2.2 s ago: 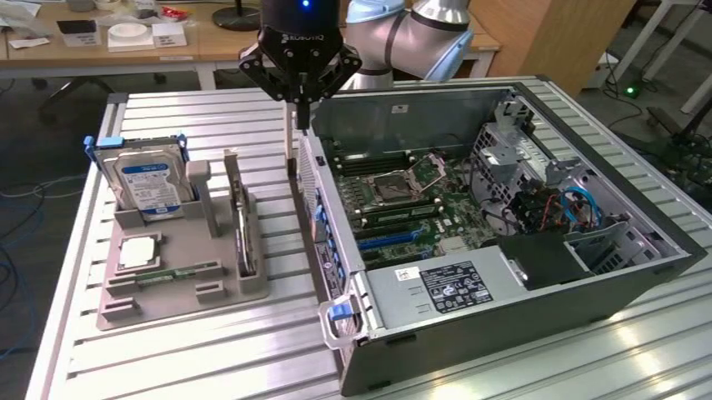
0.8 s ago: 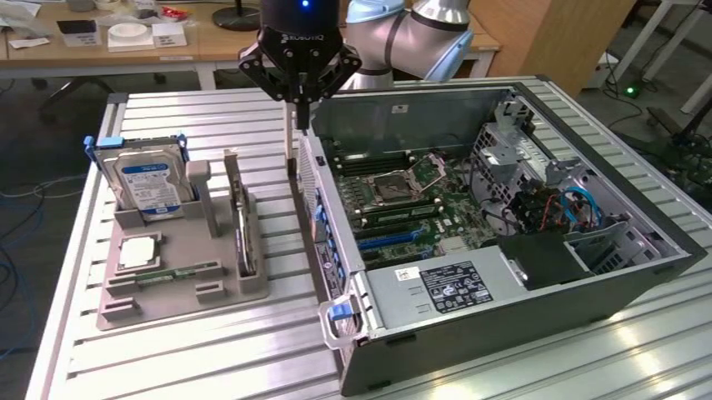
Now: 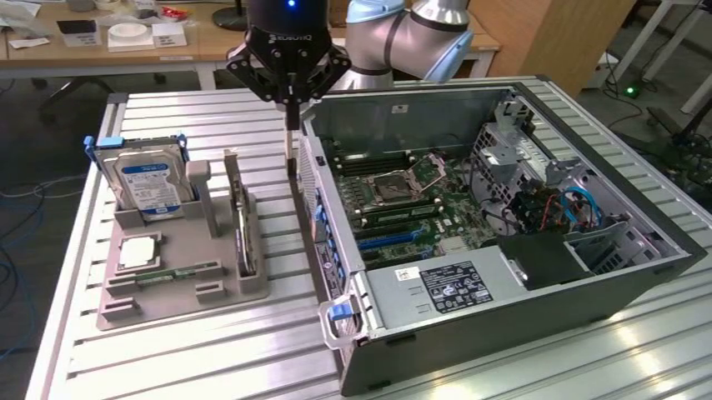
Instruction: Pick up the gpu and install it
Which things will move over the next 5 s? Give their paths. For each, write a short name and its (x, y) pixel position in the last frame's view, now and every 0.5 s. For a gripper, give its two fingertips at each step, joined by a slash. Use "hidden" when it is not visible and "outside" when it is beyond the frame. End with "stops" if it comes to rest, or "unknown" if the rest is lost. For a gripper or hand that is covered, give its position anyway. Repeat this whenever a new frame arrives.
gripper: (292, 126)/(292, 126) (286, 126)/(285, 126) (279, 127)/(279, 127) (274, 127)/(273, 127) (268, 128)/(268, 128) (263, 128)/(262, 128) (257, 129)/(256, 129) (250, 130)/(250, 130) (244, 130)/(243, 130) (237, 131)/(237, 131) (230, 131)/(230, 131)

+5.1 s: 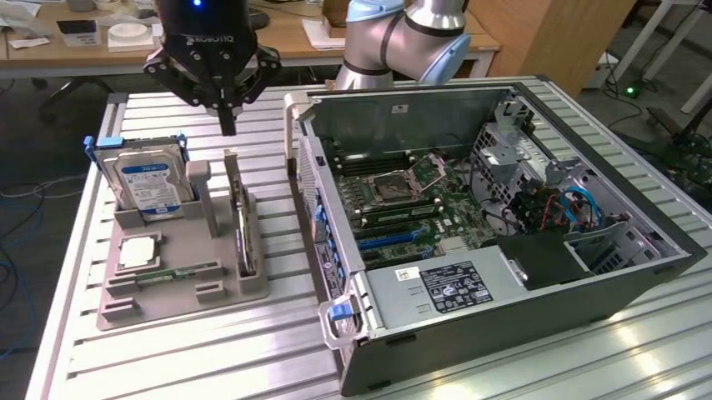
gripper: (229, 131)/(228, 131) (220, 132)/(219, 132) (218, 132)/(217, 132) (218, 132)/(217, 132) (218, 132)/(217, 132) (225, 132)/(210, 133) (233, 131)/(201, 133) (241, 129)/(193, 132) (240, 132)/(190, 135) (241, 138)/(191, 141) (242, 140)/(192, 144)

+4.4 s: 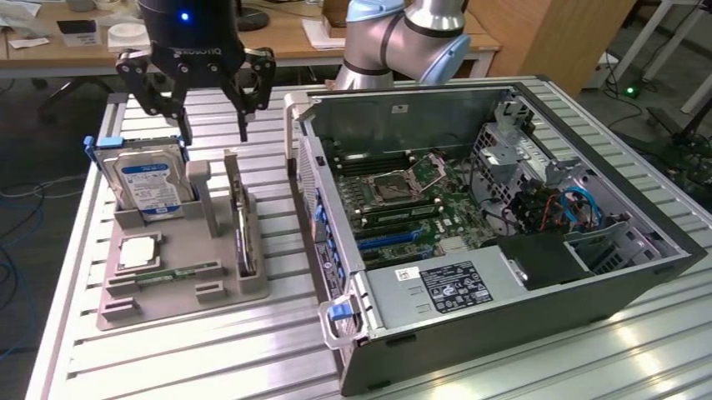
gripper: (241, 137)/(191, 140) (242, 139)/(192, 144) (243, 143)/(194, 148) (244, 146)/(195, 152) (245, 152)/(197, 158) (246, 157)/(199, 164) (247, 161)/(200, 168) (248, 166)/(201, 174) (249, 170)/(202, 177) stops

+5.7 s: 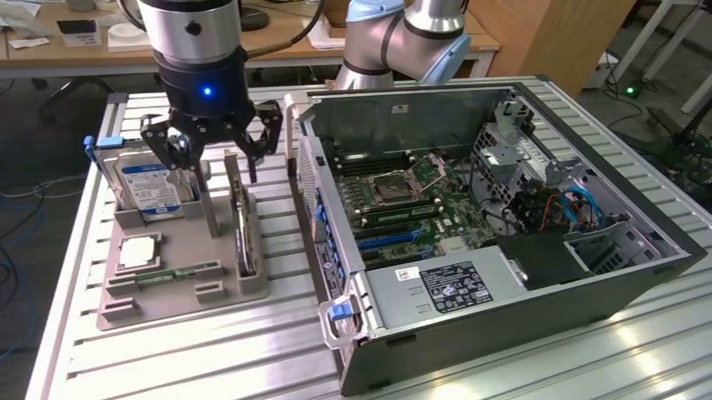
gripper: (251, 179)/(205, 187) (253, 183)/(207, 191) (254, 187)/(210, 195) (255, 189)/(211, 197) (256, 192)/(212, 200) (257, 197)/(213, 205) (257, 202)/(215, 210) (258, 207)/(216, 214) (258, 211)/(217, 218) (259, 215)/(218, 223) (260, 220)/(219, 227)

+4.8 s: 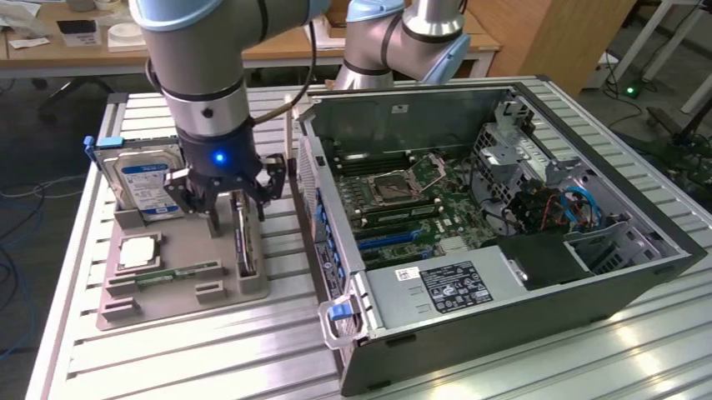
gripper: (259, 218)/(219, 225) (260, 221)/(220, 228) (260, 224)/(220, 231) (261, 228)/(221, 235) (261, 232)/(222, 239) (262, 236)/(223, 242) (262, 236)/(223, 242) (258, 237)/(227, 242) (255, 238)/(231, 242) stops

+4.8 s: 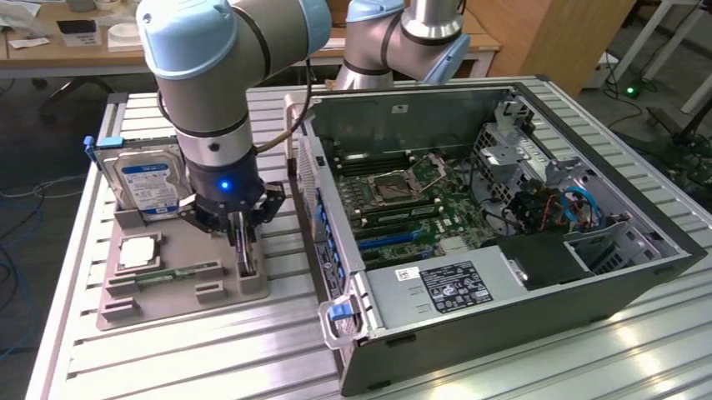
graphics card: (241, 227) (241, 227) (241, 227) (241, 227) (241, 227) (241, 227) (241, 227) (241, 226) (239, 221) (237, 214) (236, 207)
gripper: (252, 239)/(234, 242) (252, 239)/(234, 242) (252, 239)/(234, 242) (251, 239)/(236, 242) (250, 239)/(237, 242) (250, 239)/(237, 242) (250, 239)/(237, 242) (249, 237)/(236, 239) (248, 231)/(235, 233) (247, 224)/(234, 226) (246, 217)/(232, 219)

